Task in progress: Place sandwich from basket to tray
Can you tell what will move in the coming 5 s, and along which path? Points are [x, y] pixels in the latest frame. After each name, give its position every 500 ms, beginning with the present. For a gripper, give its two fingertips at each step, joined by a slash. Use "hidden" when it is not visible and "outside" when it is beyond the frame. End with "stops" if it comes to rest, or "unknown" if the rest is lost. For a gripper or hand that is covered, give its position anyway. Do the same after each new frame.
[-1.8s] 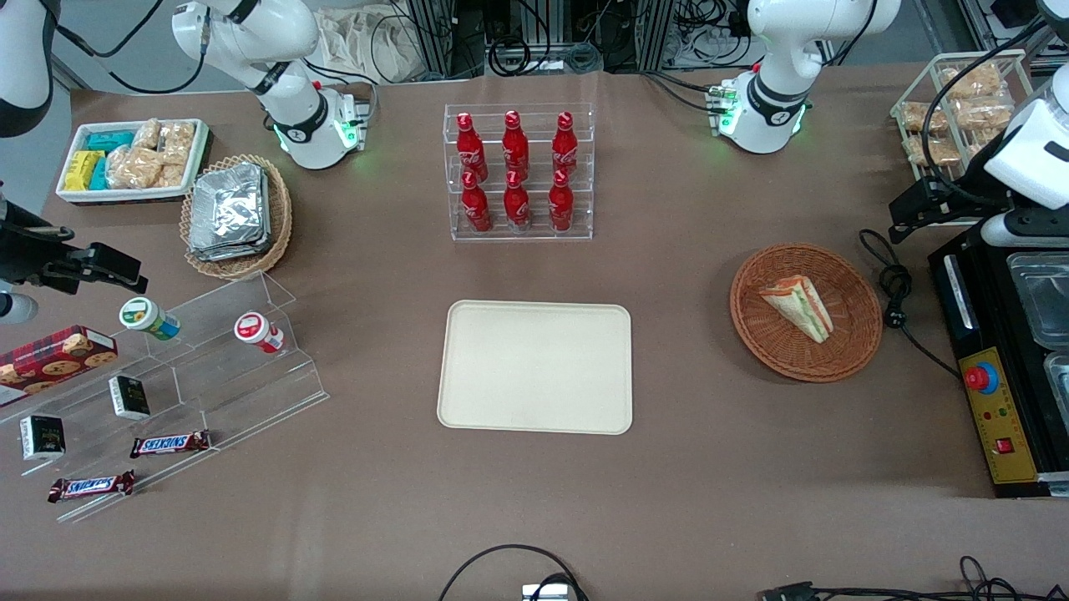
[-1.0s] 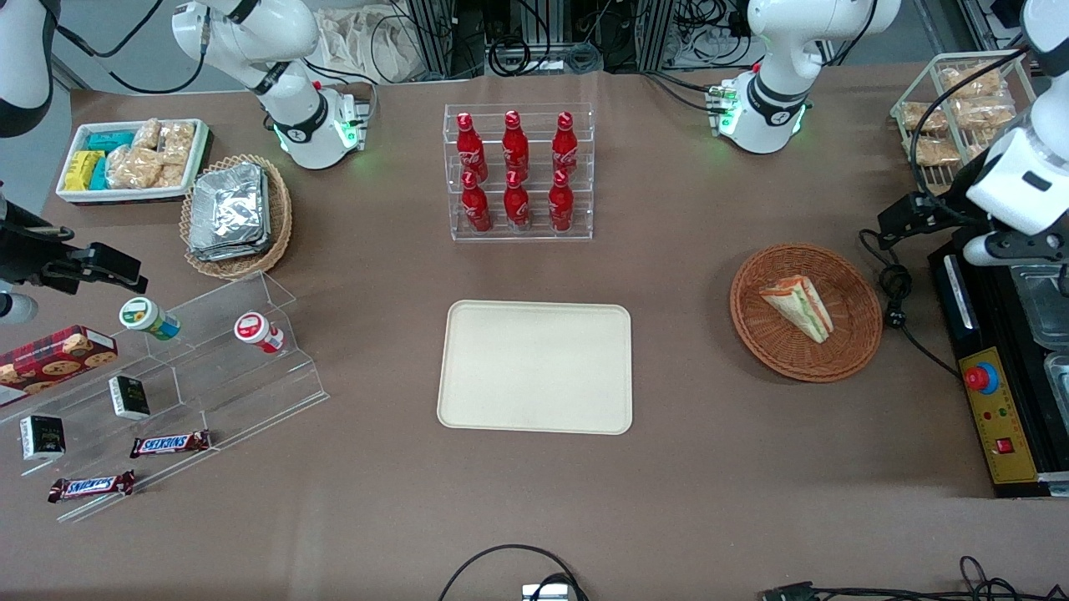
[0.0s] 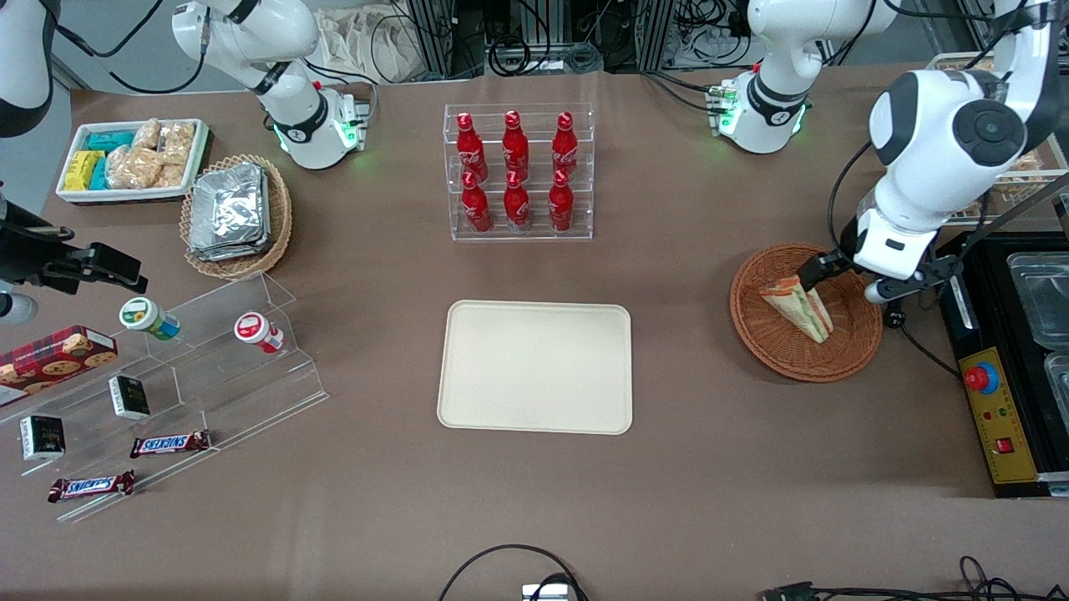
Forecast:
triangular sandwich: [800, 307] [800, 307] [800, 307] [800, 307] [800, 307] [804, 308] [808, 310] [788, 318] [729, 328] [679, 336] [642, 343]
gripper: [805, 288]/[852, 270] [790, 294]/[831, 277] [782, 297]/[821, 280] [777, 306]/[813, 288] [775, 308]/[806, 292] [783, 304]/[794, 299] [795, 292]/[808, 289] [775, 298]/[789, 296] [716, 304]/[731, 305] [668, 310]/[681, 312] [633, 315]/[647, 318]

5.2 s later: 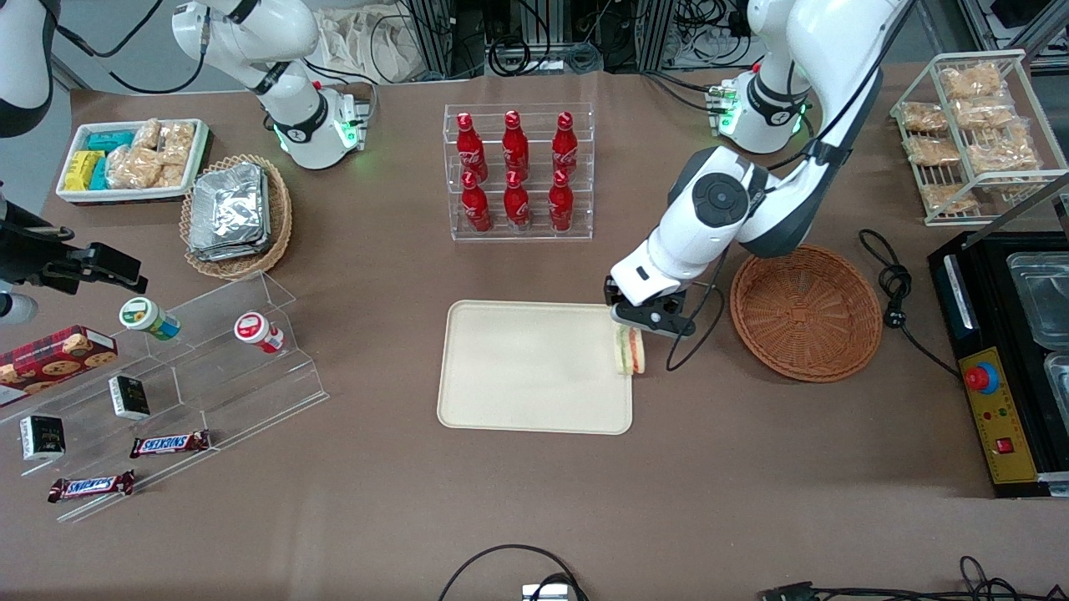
triangular sandwich: [630, 346] [608, 349] [598, 353] stops
gripper: [618, 316]/[632, 320] [597, 320]/[610, 324] [589, 327]/[602, 331] [591, 333]/[604, 337] [575, 330]/[610, 338] [570, 334]/[618, 338] [597, 360]/[648, 353] [666, 371]/[721, 352] [719, 382]/[773, 356] [790, 365]/[852, 343] [846, 314]/[916, 309]

